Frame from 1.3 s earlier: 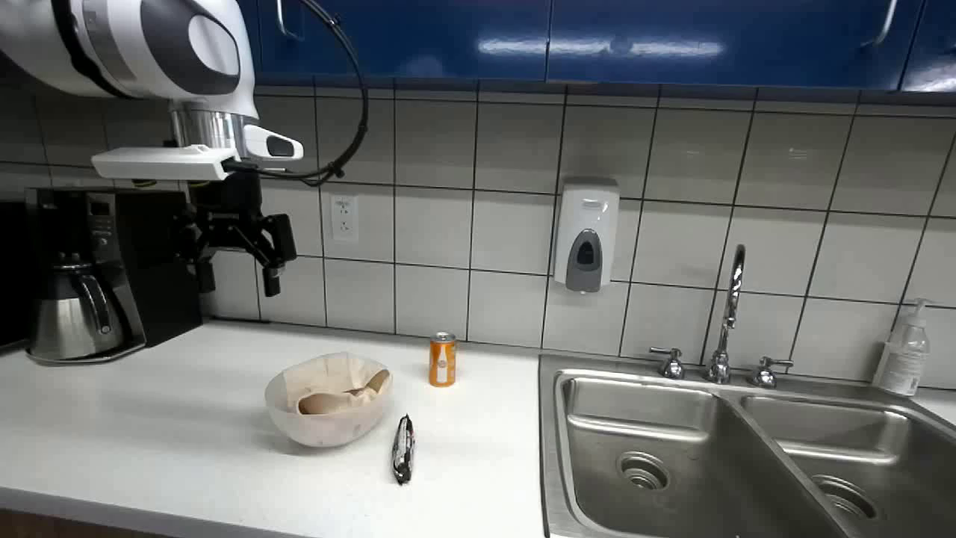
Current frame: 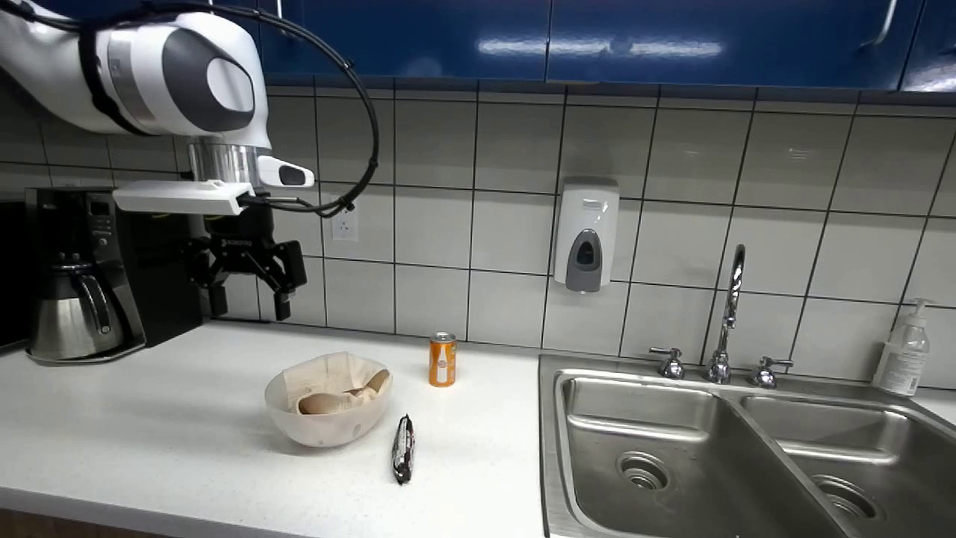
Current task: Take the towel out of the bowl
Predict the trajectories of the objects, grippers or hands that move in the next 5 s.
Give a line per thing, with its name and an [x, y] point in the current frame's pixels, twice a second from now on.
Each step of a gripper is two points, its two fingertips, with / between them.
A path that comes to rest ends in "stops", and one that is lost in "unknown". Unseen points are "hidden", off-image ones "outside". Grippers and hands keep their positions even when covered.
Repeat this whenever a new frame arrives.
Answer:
gripper: [284, 318]/[223, 315] [319, 352]/[264, 348] [351, 367]/[303, 362] [363, 388]/[320, 381] [370, 392]/[330, 382] [362, 395]/[323, 384] [345, 406]/[310, 393] [349, 412]/[315, 396] [344, 418]/[309, 403] [342, 423]/[319, 413] [336, 415]/[332, 414]

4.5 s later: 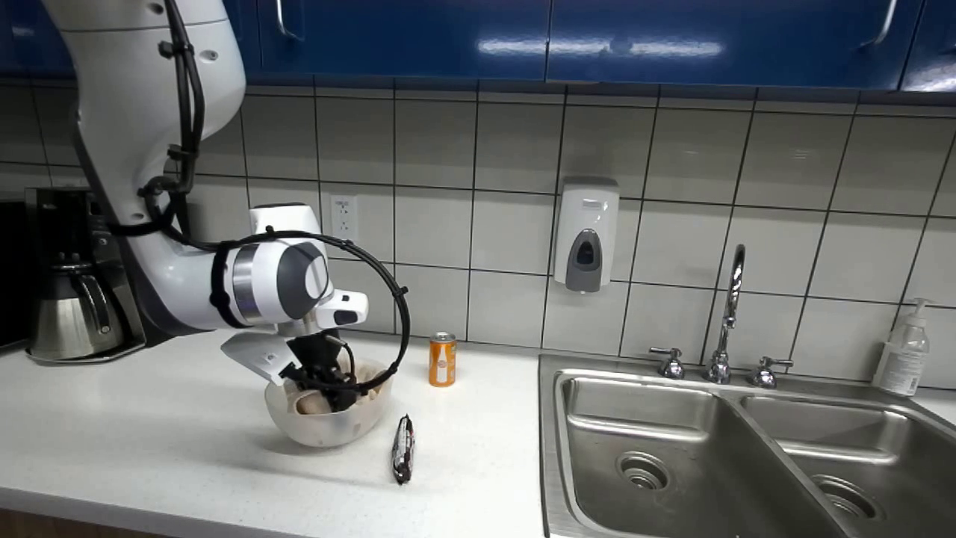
beige towel: [332, 399] [331, 388] [330, 378] [322, 350] [310, 311] [274, 299] [215, 311] [196, 351] [190, 390] [193, 410] [195, 414]
gripper: [342, 423]/[320, 413] [336, 414]/[332, 412] [335, 370]/[331, 369] [322, 304]/[318, 303] [310, 274]/[305, 273] [267, 269]/[262, 269] [208, 276]/[202, 275] [189, 317]/[183, 316] [187, 367]/[181, 366] [207, 392]/[188, 391] [204, 383]/[154, 377]

